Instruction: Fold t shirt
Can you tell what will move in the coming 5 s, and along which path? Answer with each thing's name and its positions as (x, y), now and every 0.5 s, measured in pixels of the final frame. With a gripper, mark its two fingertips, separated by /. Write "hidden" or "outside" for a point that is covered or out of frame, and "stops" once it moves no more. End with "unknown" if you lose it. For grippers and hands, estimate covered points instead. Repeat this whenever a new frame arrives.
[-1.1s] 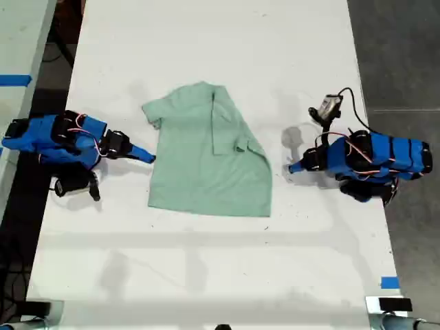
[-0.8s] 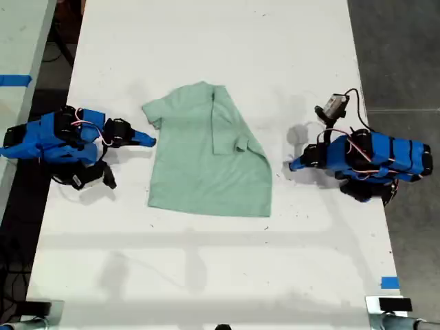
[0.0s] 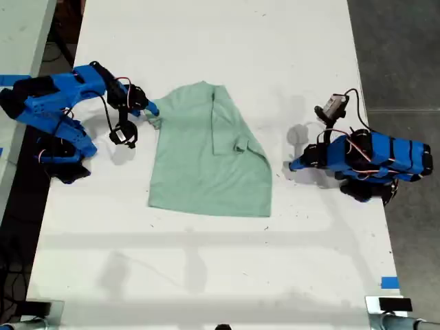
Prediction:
robot's left gripper: (148, 109)/(159, 109) (152, 104)/(163, 103) (177, 107)/(177, 107) (212, 125)/(220, 126) (161, 125)/(161, 125) (154, 142)/(154, 142) stops

